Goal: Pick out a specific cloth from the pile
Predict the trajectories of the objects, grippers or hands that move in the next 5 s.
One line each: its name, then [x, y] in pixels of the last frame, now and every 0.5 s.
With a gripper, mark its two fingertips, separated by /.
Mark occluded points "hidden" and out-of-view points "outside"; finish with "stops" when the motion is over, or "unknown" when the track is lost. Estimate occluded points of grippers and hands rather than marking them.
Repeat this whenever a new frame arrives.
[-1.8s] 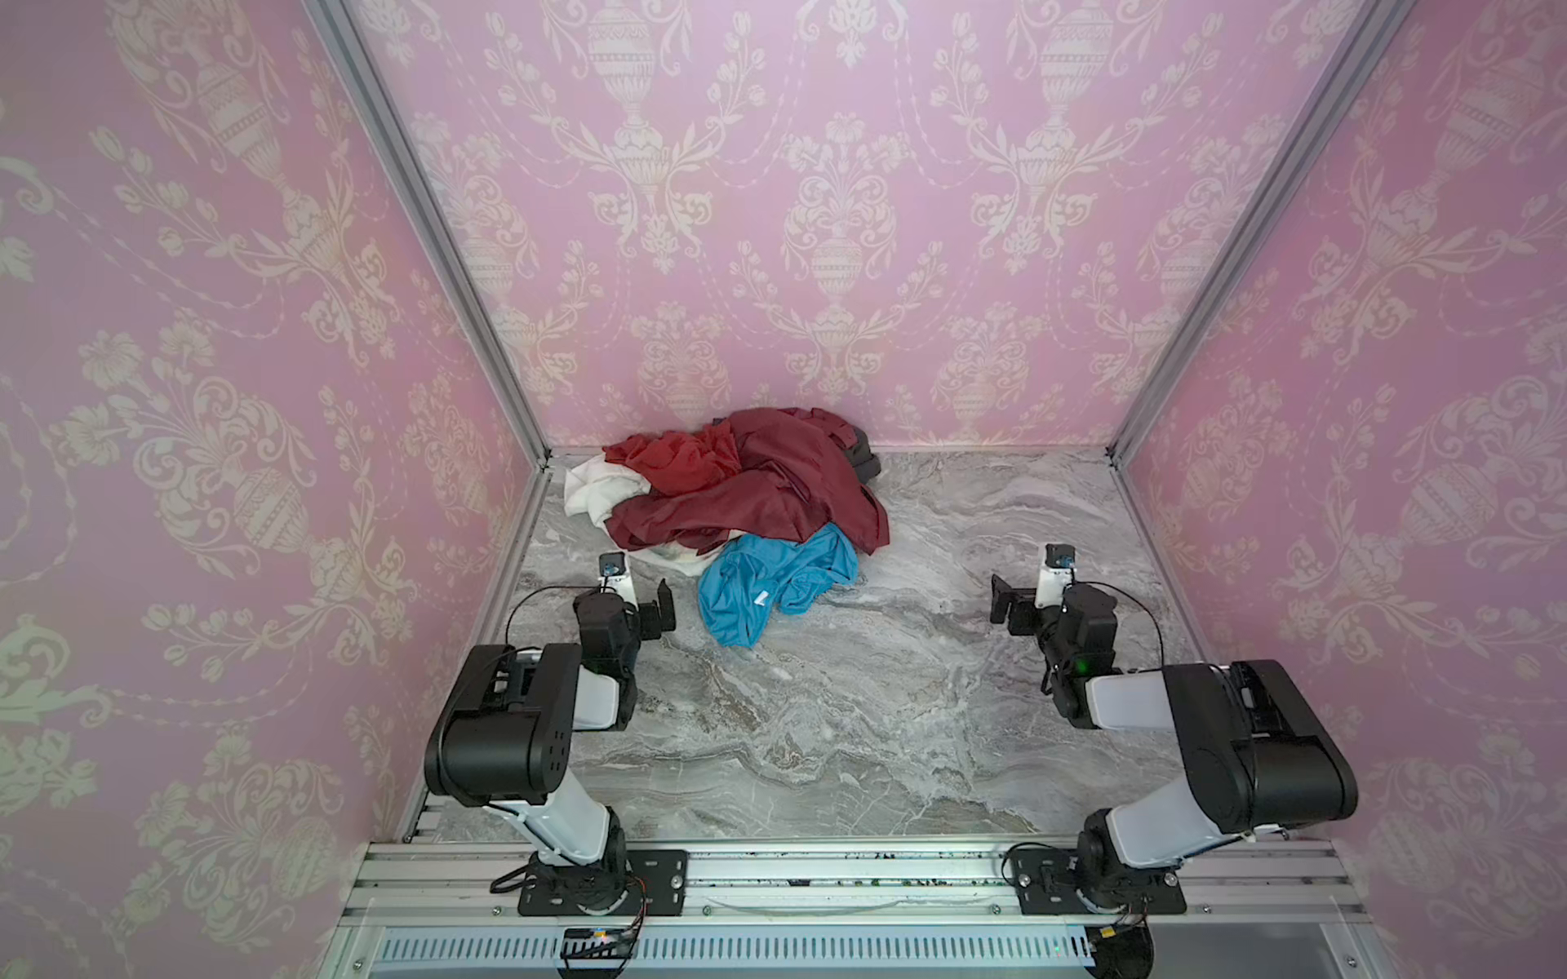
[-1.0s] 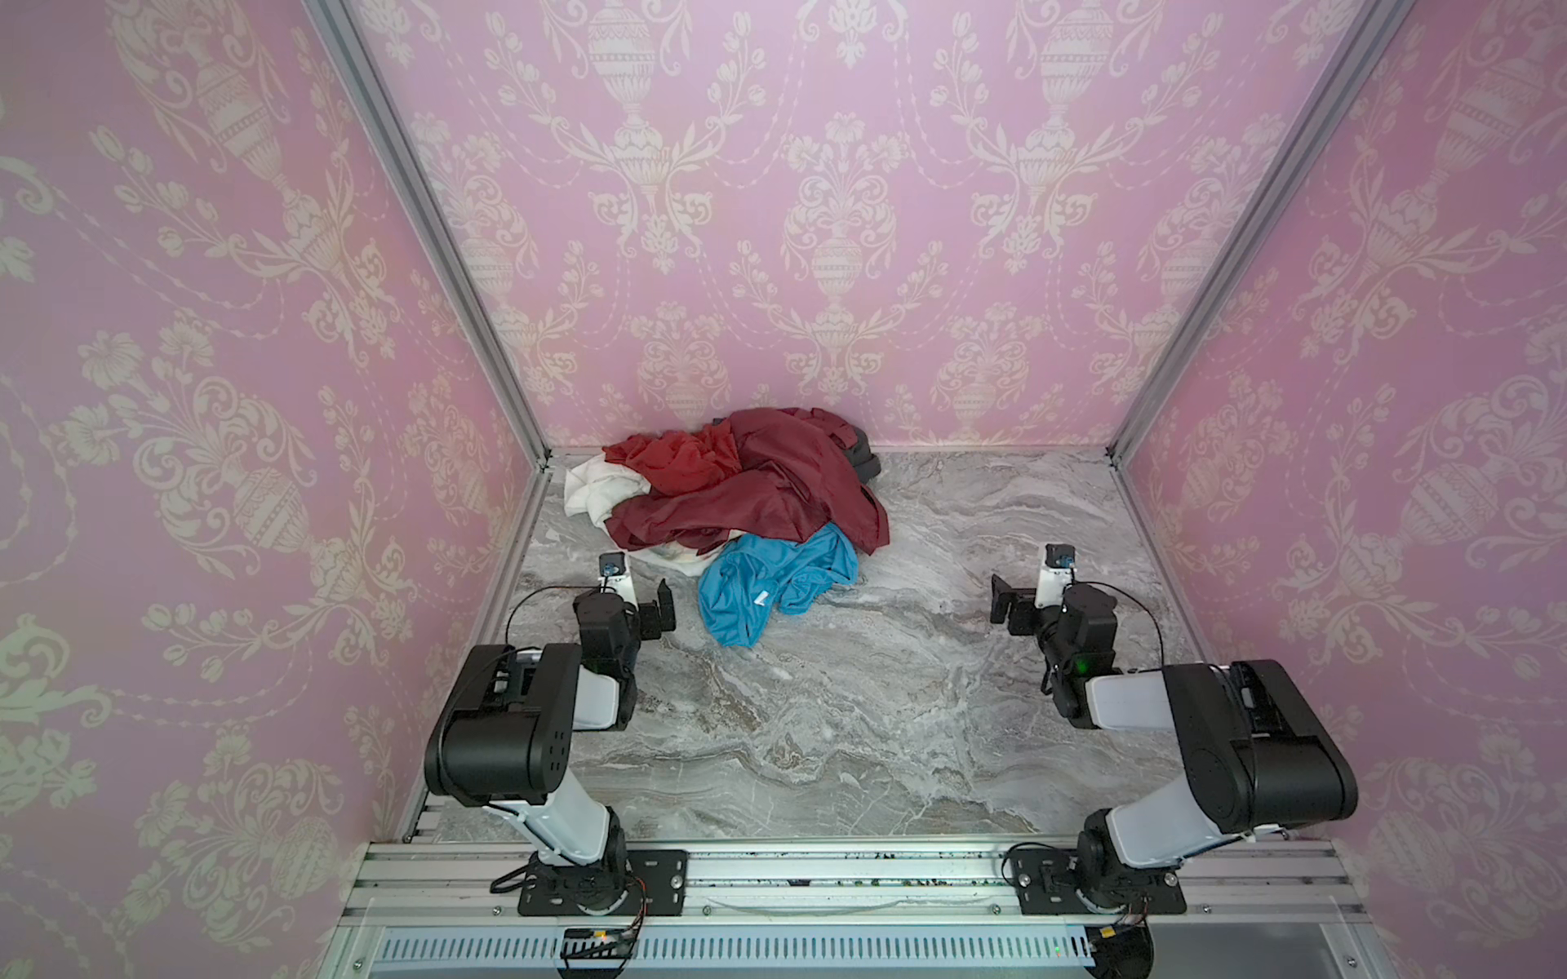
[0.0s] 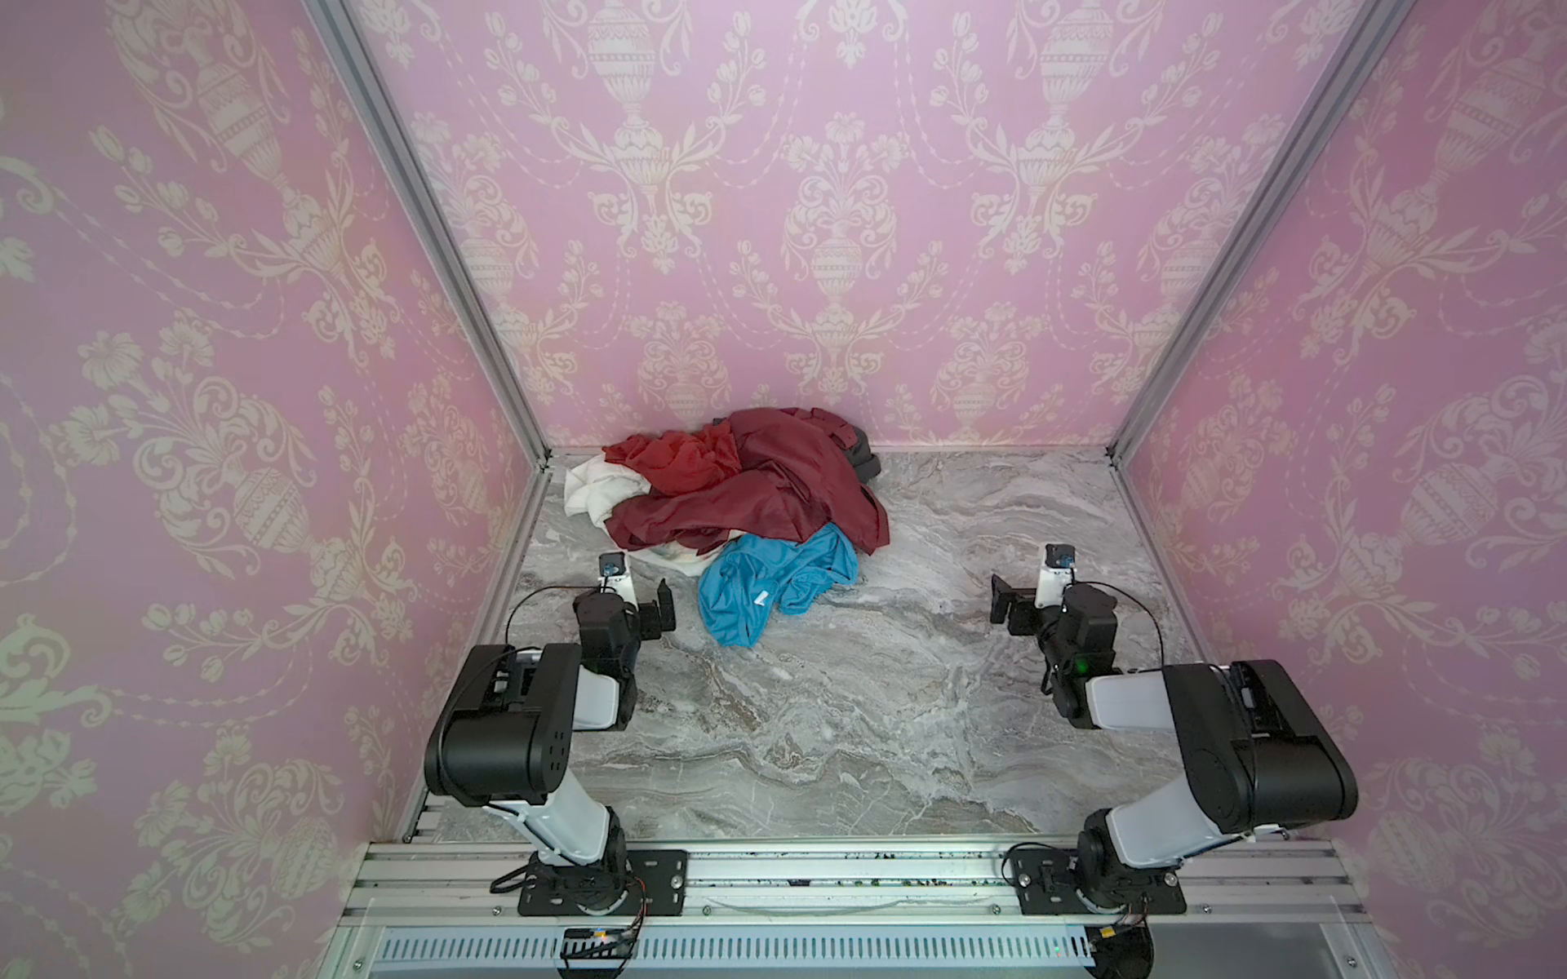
robot's left gripper: [604, 588]/[663, 584] [605, 588]/[664, 584] [607, 581]/[667, 578] [609, 557]/[672, 557] [621, 520]/[681, 516] [640, 535]/[694, 524] [570, 564]/[604, 531] [576, 532]/[602, 491] [573, 502]/[607, 463] [578, 513]/[613, 477] [615, 501]/[626, 492]
robot's right gripper: [994, 577]/[1052, 576] [990, 583]/[1048, 581] [998, 582]/[1058, 581] [1012, 580]/[1075, 582] [1024, 547]/[1090, 553] [948, 528]/[1012, 518] [904, 558]/[963, 538] [841, 594]/[888, 552] [819, 586]/[864, 541] [818, 586]/[863, 543] [823, 575]/[870, 534]

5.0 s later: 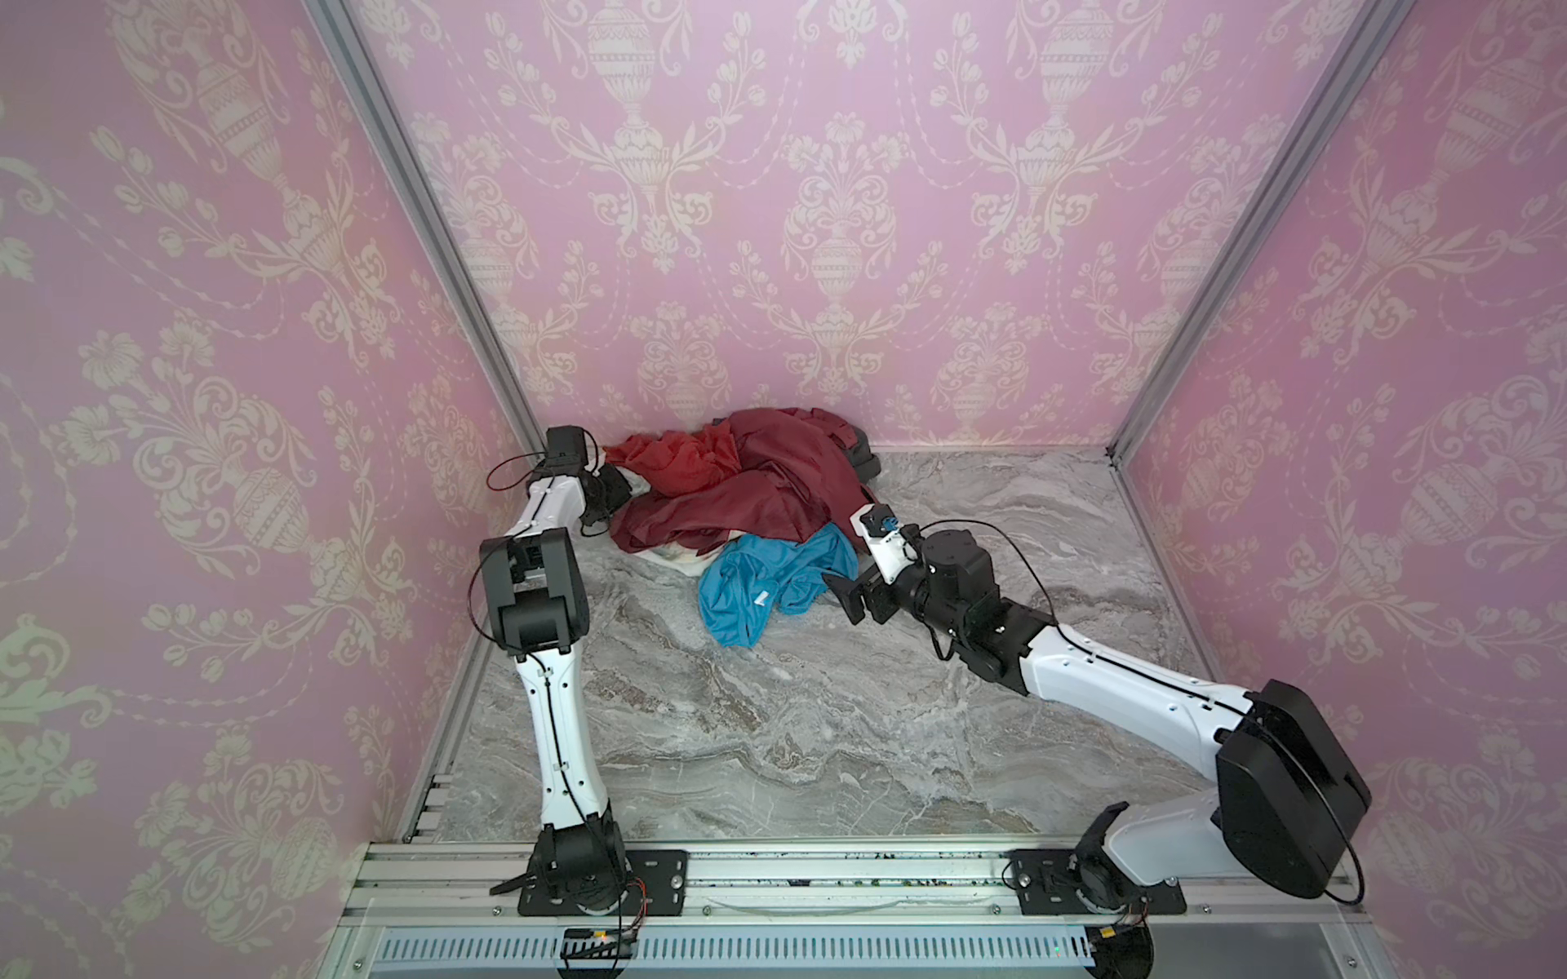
white cloth: [632, 514] [629, 482] [602, 436] [604, 381] [617, 333] [697, 360] [739, 417] [750, 438] [835, 444] [976, 495] [1078, 542]
red cloth: [678, 458] [686, 443] [698, 431] [688, 440] [678, 451] [662, 466] [652, 474] stops
blue cloth: [769, 580] [754, 583] [708, 583] stops
robot's left gripper: [615, 501]/[626, 492] [603, 444]/[605, 442] [574, 370]/[576, 367] [518, 237]/[521, 234] [594, 227]/[597, 224] [707, 222]/[711, 220] [770, 323]/[774, 322] [735, 377]/[739, 377] [759, 401]/[767, 399] [905, 504]/[943, 513] [1072, 523]/[1108, 544]
robot's right gripper: [823, 575]/[870, 534] [840, 567]/[890, 528] [843, 567]/[893, 530] [816, 550]/[863, 509] [776, 516]/[821, 471] [723, 487]/[769, 443] [711, 473]/[760, 440] [773, 426]/[774, 425] [866, 372]/[867, 371] [1035, 392]/[1037, 392] [1185, 421]/[1188, 421]

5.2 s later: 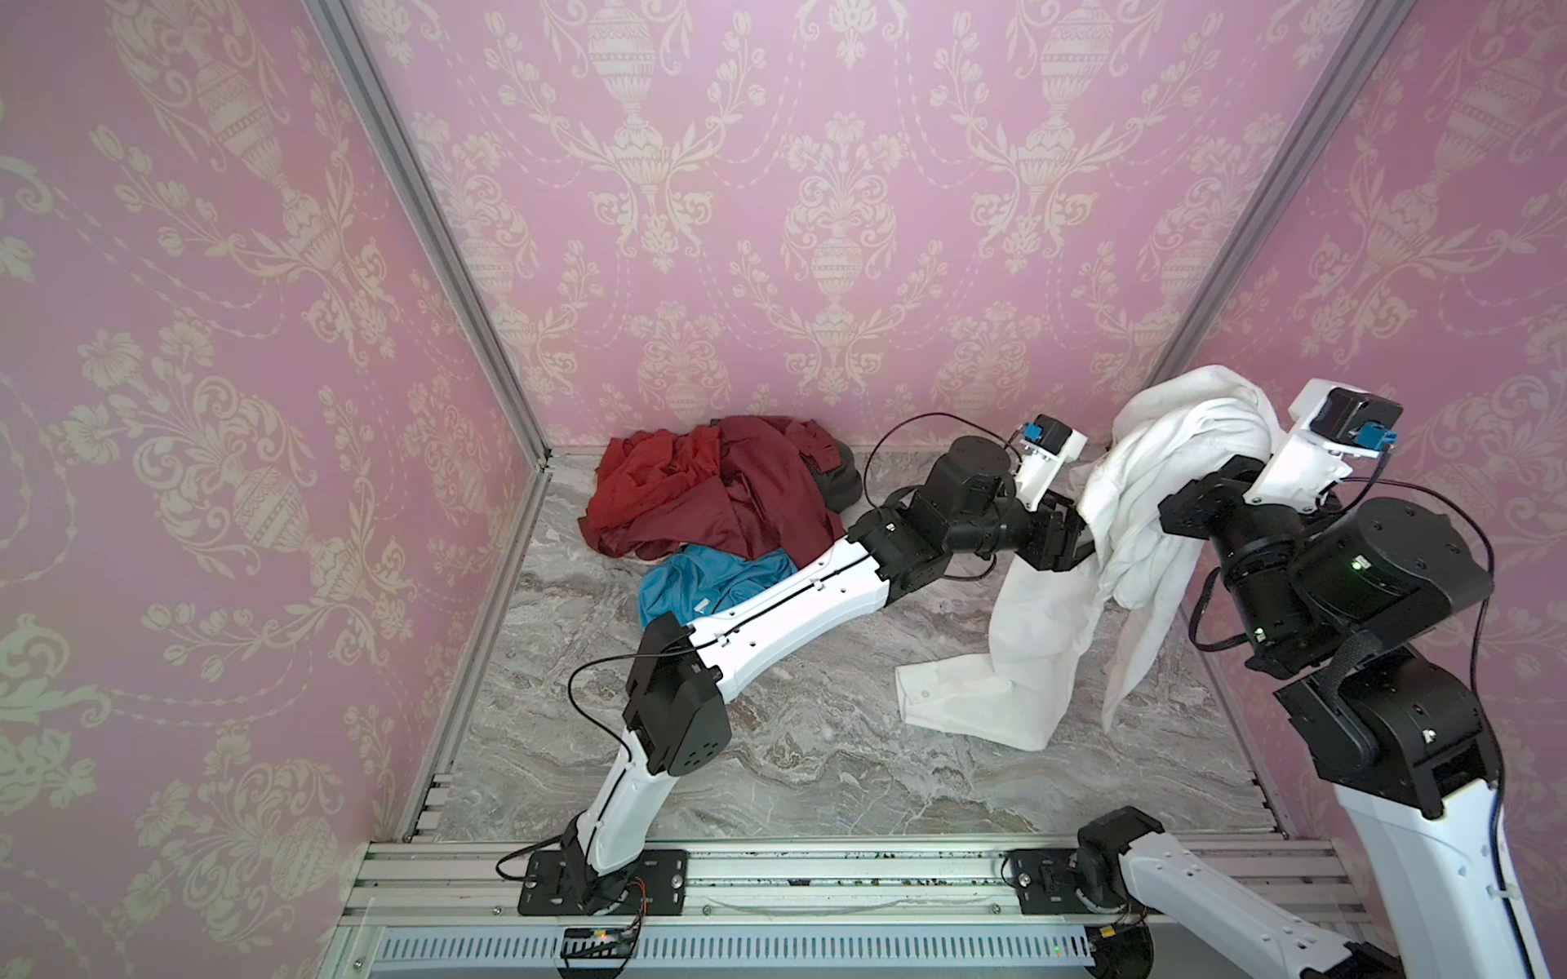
white cloth: [1104, 553] [1077, 552] [1039, 617] [1019, 686] [1026, 700] [1033, 695] [1055, 672] [1078, 669] [1098, 671] stops
robot's left gripper: [1082, 509]/[1117, 529] [1097, 462]/[1117, 468] [1014, 545]/[1026, 547] [960, 626]/[974, 631] [937, 637]/[968, 652] [931, 638]/[963, 654] [935, 624]/[968, 642] [926, 591]/[960, 608] [920, 596]/[954, 612] [908, 589]/[944, 603] [887, 583]/[938, 600]
robot's right gripper: [1197, 424]/[1200, 424] [1178, 412]/[1180, 413] [1100, 529]/[1102, 529] [1029, 639]/[1031, 639] [1012, 656]/[1014, 656] [1013, 656]/[1017, 658] [1054, 631]/[1063, 639] [1093, 630]/[1106, 640] [1126, 636]/[1142, 652] [1132, 622]/[1165, 658] [1169, 580]/[1220, 637]

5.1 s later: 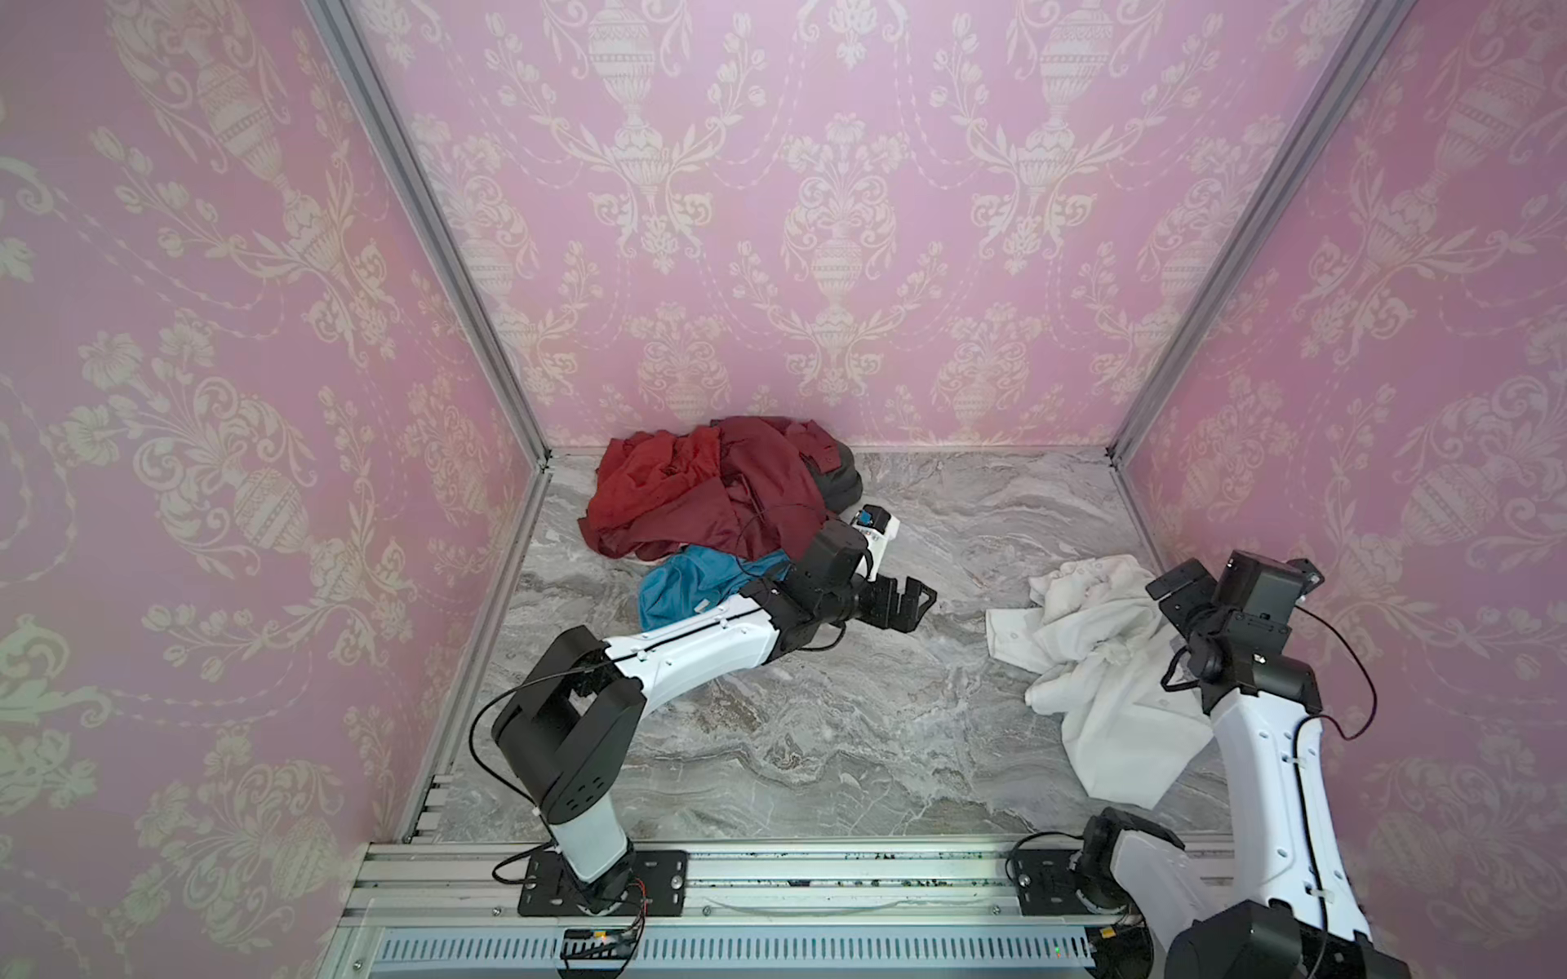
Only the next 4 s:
robot's left gripper: [882, 582]/[934, 598] [842, 565]/[901, 582] [671, 514]/[741, 514] [582, 574]/[645, 555] [604, 573]/[664, 563] [604, 564]/[663, 554] [599, 590]/[659, 583] stops
robot's right gripper: [1176, 576]/[1228, 634] [1172, 553]/[1232, 609] [1078, 548]/[1150, 572] [1006, 574]/[1074, 577] [1016, 578]/[1080, 584] [1018, 574]/[1079, 582] [1013, 574]/[1074, 581] [1004, 579]/[1063, 583] [1002, 579]/[1060, 583]

